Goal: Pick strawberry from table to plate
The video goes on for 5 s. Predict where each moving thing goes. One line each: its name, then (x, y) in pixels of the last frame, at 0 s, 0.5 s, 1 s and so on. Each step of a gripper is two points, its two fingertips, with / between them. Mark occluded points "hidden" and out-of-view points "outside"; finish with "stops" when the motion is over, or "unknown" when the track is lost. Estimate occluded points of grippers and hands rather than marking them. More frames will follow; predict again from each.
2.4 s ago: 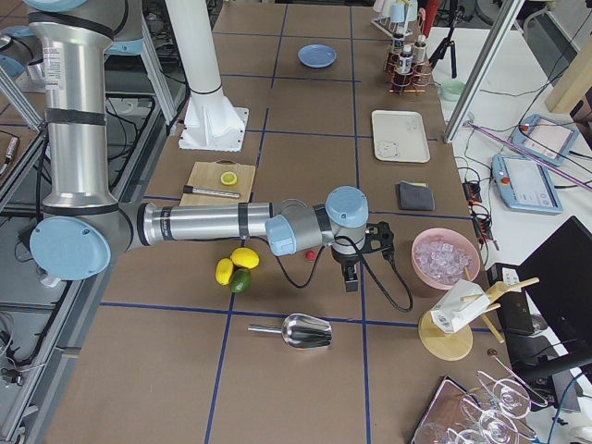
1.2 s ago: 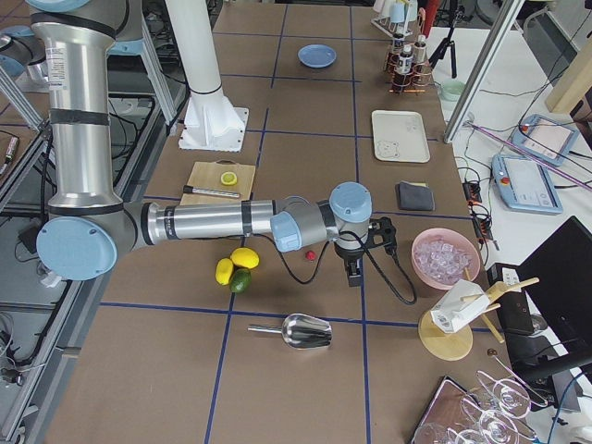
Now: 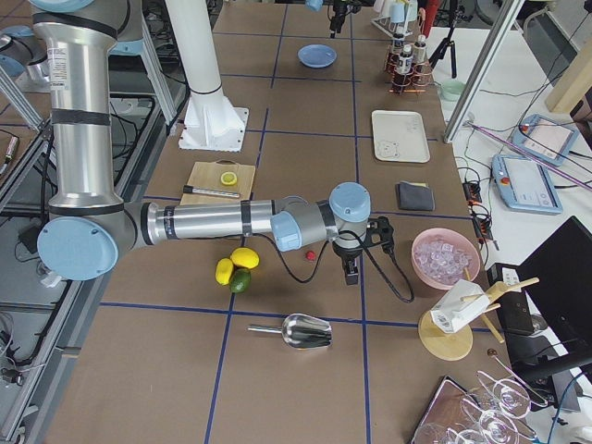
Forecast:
blue plate: (316, 55) (316, 55) (316, 55) (317, 56) (322, 57) (327, 58) (329, 68) (325, 91) (321, 114) (318, 128) (316, 130)
robot's left gripper: (336, 35)/(330, 40) (332, 43)/(326, 48) (329, 48)/(323, 52) (325, 50)/(322, 53) (325, 50)/(324, 51) (326, 49)/(326, 49) (329, 61)/(329, 62) (322, 92)/(322, 92) (318, 111)/(318, 111) (314, 117)/(314, 117) (320, 106)/(320, 109)
robot's right gripper: (344, 249)/(349, 279) (344, 248)/(349, 277) (343, 248)/(349, 277) (344, 247)/(349, 276) (344, 247)/(349, 276) (344, 247)/(350, 276) (343, 247)/(348, 276) (343, 247)/(348, 276) (342, 247)/(348, 275) (342, 246)/(348, 274) (341, 235)/(347, 262)

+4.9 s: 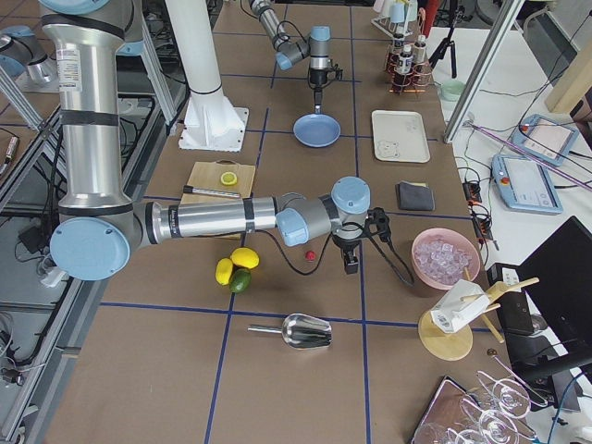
red strawberry: (310, 255) (310, 255) (310, 255) hidden hidden hidden hidden hidden hidden (322, 130) (319, 126)
robot's left gripper: (316, 112)/(316, 114) (332, 90)/(333, 92) (335, 85)/(336, 87) (335, 84)/(336, 85) (335, 83)/(336, 85) (335, 83)/(336, 85) (335, 83)/(336, 84) (336, 78)/(337, 79) (341, 68)/(339, 70) (346, 50)/(341, 54) (346, 41)/(341, 47)
robot's right gripper: (341, 240)/(348, 268) (340, 222)/(340, 248) (326, 231)/(323, 256) (315, 239)/(312, 262) (313, 242)/(311, 263) (311, 246)/(309, 264) (311, 250)/(309, 259) (326, 211)/(324, 219) (331, 150)/(327, 157) (325, 122)/(321, 128) (322, 124)/(319, 129)

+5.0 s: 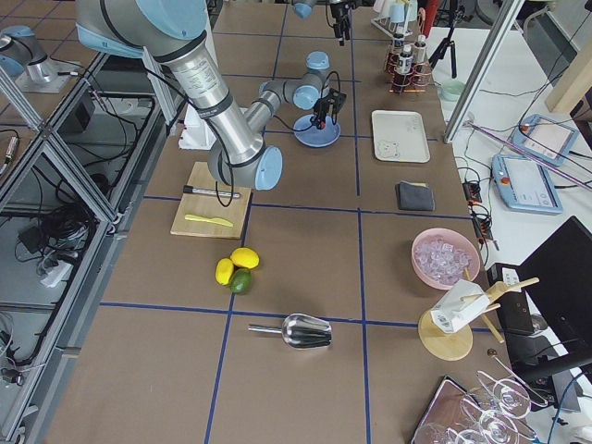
robot's left gripper: (346, 41)/(341, 47) (346, 41)/(341, 47) (346, 41)/(341, 47) (346, 41)/(341, 46) (346, 35)/(340, 40) (348, 18)/(342, 24) (345, 4)/(340, 10) outside/(332, 6) outside/(323, 5) outside/(322, 5) outside/(327, 5)
robot's right gripper: (322, 124)/(319, 129) (317, 129)/(314, 133) (319, 129)/(315, 134) (323, 120)/(314, 133) (333, 113)/(323, 131) (339, 161)/(332, 184) (336, 221)/(335, 249) (328, 241)/(329, 271) (321, 246)/(320, 276) (311, 256)/(309, 287) (312, 256)/(310, 286)

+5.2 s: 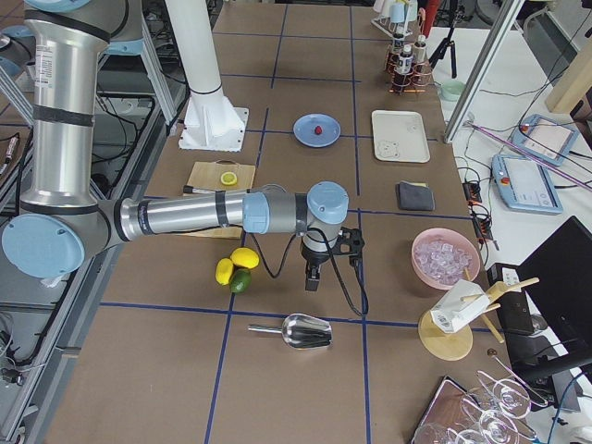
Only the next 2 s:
robot's right gripper: (311, 255)/(309, 285) (311, 253)/(309, 282) (311, 249)/(309, 279) (313, 245)/(312, 274) (314, 239)/(314, 268)

